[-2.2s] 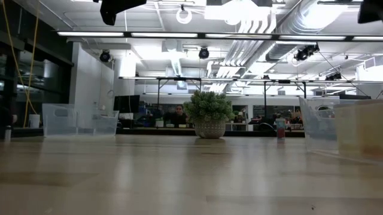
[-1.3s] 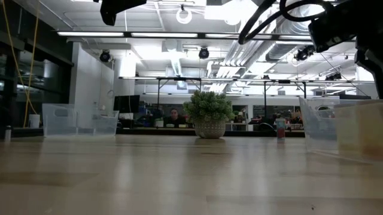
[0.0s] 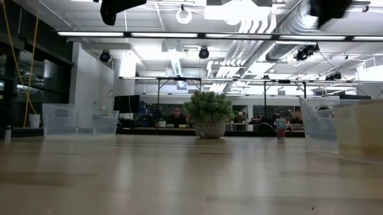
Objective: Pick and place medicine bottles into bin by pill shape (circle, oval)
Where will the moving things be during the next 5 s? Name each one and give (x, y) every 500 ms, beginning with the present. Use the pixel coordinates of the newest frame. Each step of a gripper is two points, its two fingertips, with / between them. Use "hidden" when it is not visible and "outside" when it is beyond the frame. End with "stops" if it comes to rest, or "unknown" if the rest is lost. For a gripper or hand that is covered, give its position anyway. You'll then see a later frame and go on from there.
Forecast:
robot's left gripper: (146, 0)/outside (146, 0)/outside (146, 1)/outside (146, 1)/outside (146, 0)/outside outside (146, 0)/outside outside outside outside outside
robot's right gripper: (324, 4)/(317, 31) (206, 18)/(209, 39) outside/(200, 16) outside/(200, 14) outside/(200, 14) outside/(200, 14) outside/(200, 14) outside/(200, 17) (200, 4)/(201, 21) (201, 7)/(202, 23) (201, 11)/(202, 26)

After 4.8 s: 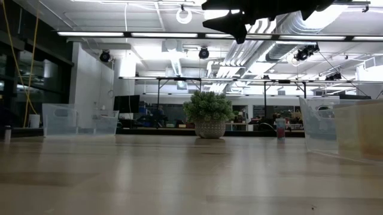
pale yellow medicine bottle: hidden hidden hidden hidden hidden hidden hidden hidden hidden (160, 51) (175, 47)
robot's left gripper: outside outside outside outside outside outside outside outside (137, 28)/(134, 26) (152, 49)/(152, 47) (173, 40)/(173, 37)
robot's right gripper: (201, 9)/(202, 25) (201, 12)/(203, 27) (201, 13)/(203, 29) (201, 14)/(203, 29) (201, 14)/(203, 29) (201, 14)/(203, 29) (201, 14)/(203, 29) (201, 14)/(203, 29) outside/(201, 16) (203, 17)/(205, 31) (184, 37)/(189, 50)

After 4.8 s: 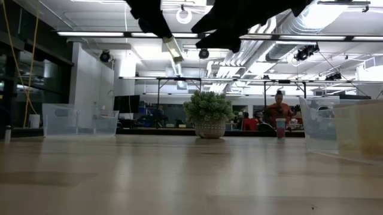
pale yellow medicine bottle: (173, 48) (178, 45) (179, 44) (181, 42) (182, 41) (182, 41) (182, 40) (180, 33) (172, 7) (170, 0) (169, 0)
robot's left gripper: (168, 40)/(168, 38) (174, 38)/(174, 35) (177, 35)/(177, 32) (178, 35)/(178, 31) (178, 35)/(178, 31) (178, 35)/(178, 31) (180, 34)/(180, 29) (155, 10)/(155, 3) (143, 18)/(144, 6) (164, 22)/(167, 6) (173, 13)/outside
robot's right gripper: (191, 32)/(195, 46) (179, 46)/(186, 57) (176, 40)/(182, 51) (176, 40)/(180, 47) (177, 40)/(180, 46) (176, 40)/(179, 46) (177, 41)/(179, 45) (175, 36)/(177, 40) outside/(168, 6) outside outside

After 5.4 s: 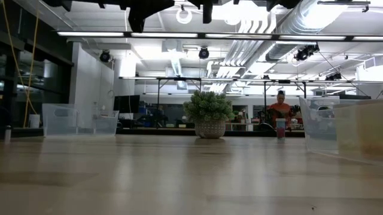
pale yellow medicine bottle: hidden hidden hidden hidden hidden hidden (174, 4) (178, 22) (181, 34) stops
robot's left gripper: (174, 5)/outside (176, 2)/outside outside outside outside outside (176, 4)/outside (182, 42)/(183, 36) (184, 50)/(185, 46) stops
robot's right gripper: outside outside outside outside outside outside outside outside/(187, 10) (189, 20)/(187, 33) (186, 19)/(185, 32) (186, 22)/(186, 31)

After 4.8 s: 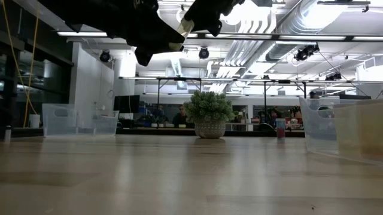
pale yellow medicine bottle: (181, 34) (181, 34) (187, 39) (273, 31) (359, 23) hidden hidden hidden hidden hidden hidden
robot's left gripper: (184, 50)/(185, 46) (184, 50)/(185, 46) (181, 53)/(183, 45) (156, 36)/(157, 25) (150, 25)/(152, 13) stops
robot's right gripper: (185, 20)/(185, 30) (186, 23)/(186, 30) (191, 29)/(191, 35) (245, 44)/(241, 50) (343, 11)/(329, 25) outside outside outside outside outside outside

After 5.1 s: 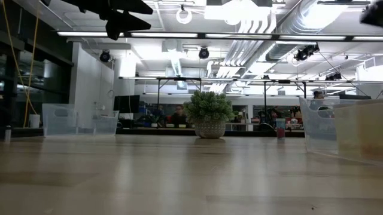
robot's left gripper: (150, 26)/(153, 15) outside outside outside outside outside outside (5, 26)/outside outside outside outside
robot's right gripper: outside (236, 23)/(239, 43) outside/(210, 8) outside/(210, 7) outside/(210, 7) outside/(210, 9) outside/(211, 13) (211, 0)/(212, 15) (212, 6)/(213, 20) stops

